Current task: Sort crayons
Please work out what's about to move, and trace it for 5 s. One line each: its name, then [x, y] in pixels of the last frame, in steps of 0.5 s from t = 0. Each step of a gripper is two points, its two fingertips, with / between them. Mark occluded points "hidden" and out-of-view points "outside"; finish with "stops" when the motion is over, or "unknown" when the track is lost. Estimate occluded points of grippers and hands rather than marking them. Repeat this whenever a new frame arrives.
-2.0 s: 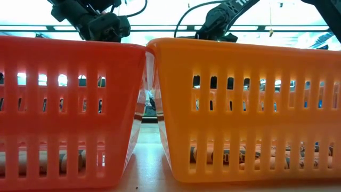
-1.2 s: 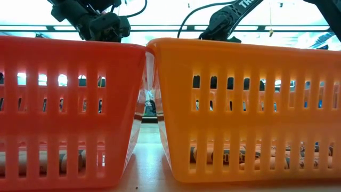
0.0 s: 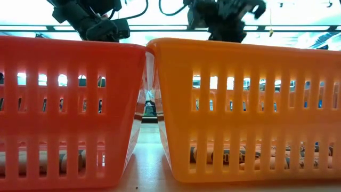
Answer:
right gripper: [226, 67]/[231, 67] [283, 43]/[291, 40] [332, 50]/[333, 47] [340, 90]/[340, 87] [340, 109]/[340, 106] [329, 75]/[331, 72] [273, 50]/[281, 45] [231, 75]/[243, 75] [218, 100]/[231, 100] [203, 120]/[215, 120] [202, 124]/[210, 124]

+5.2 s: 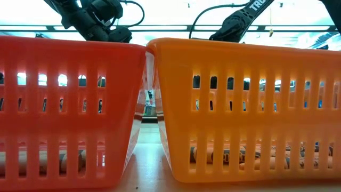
right gripper: [201, 125]/[208, 125] [203, 125]/[207, 125] [206, 120]/[210, 120] [214, 111]/[219, 111] [241, 95]/[246, 95] [278, 78]/[282, 77] [317, 60]/[320, 58] [340, 66]/[340, 63] [340, 95]/[340, 93] [340, 119]/[340, 116] [340, 99]/[340, 96]

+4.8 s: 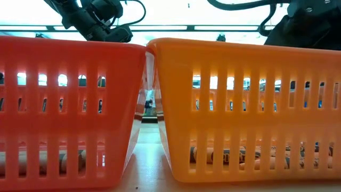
left gripper: [134, 92]/[140, 89] [134, 92]/[140, 89] [134, 92]/[140, 89] [135, 90]/[141, 87] [136, 86]/[141, 83] [136, 85]/[141, 82] [129, 92]/[134, 89] [127, 93]/[133, 90] stops
right gripper: [340, 128]/[340, 125] [340, 55]/[340, 52] [254, 61]/[265, 61] [210, 73]/[221, 73] [187, 89]/[199, 92] [181, 99]/[194, 101] [187, 111]/[200, 111] [187, 118]/[199, 118] [190, 124]/[196, 124] [191, 125]/[196, 125] [201, 115]/[205, 115]

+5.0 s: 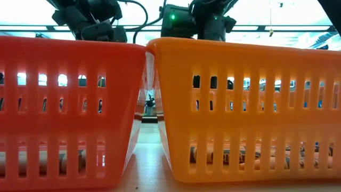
orange crayon: hidden hidden hidden [224, 41] [249, 23] [254, 27] [253, 122] [253, 146] stops
left gripper: [126, 91]/[132, 88] [128, 90]/[133, 86] [129, 88]/[135, 85] [131, 87]/[136, 84] [135, 86]/[141, 83] [152, 74]/[157, 71] [152, 48]/[151, 47] [157, 13]/[154, 13] [157, 1]/[154, 1] [140, 12]/[140, 21] [142, 51]/[145, 51]
right gripper: [201, 115]/[205, 115] [215, 88]/[220, 88] [221, 69]/[227, 68] [228, 50]/[234, 49] [246, 25]/[255, 20] [249, 29]/[256, 23] [241, 63]/[256, 61] [229, 31]/[243, 32] [206, 11]/[214, 22] [192, 44]/[204, 50] [198, 87]/[211, 88]

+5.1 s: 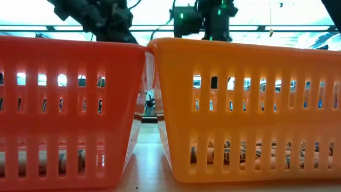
left gripper: [144, 60]/[148, 58] [151, 76]/[157, 73] [156, 90]/[162, 86] [160, 86]/[165, 83] [160, 83]/[166, 79] [155, 84]/[160, 81] [131, 101]/[136, 98] [133, 99]/[139, 96] stops
right gripper: [200, 96]/[213, 96] [192, 118]/[204, 118] [195, 124]/[206, 124] [199, 125]/[204, 125] [201, 124]/[205, 124] [209, 113]/[213, 113] [241, 67]/[246, 67] [322, 44]/[329, 41] [340, 84]/[340, 81] [340, 104]/[340, 101] [275, 88]/[290, 89]

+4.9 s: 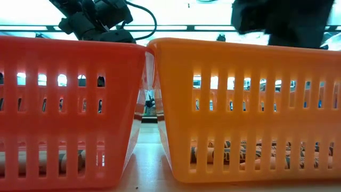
right gripper: [285, 85]/[301, 85] [234, 100]/[247, 101] [233, 112]/[246, 113] [232, 119]/[245, 121] [232, 122]/[245, 124] [233, 124]/[243, 126] [235, 125]/[242, 126] [238, 123]/[242, 124] [241, 118]/[245, 120] [244, 114]/[249, 115] [246, 111]/[250, 113]

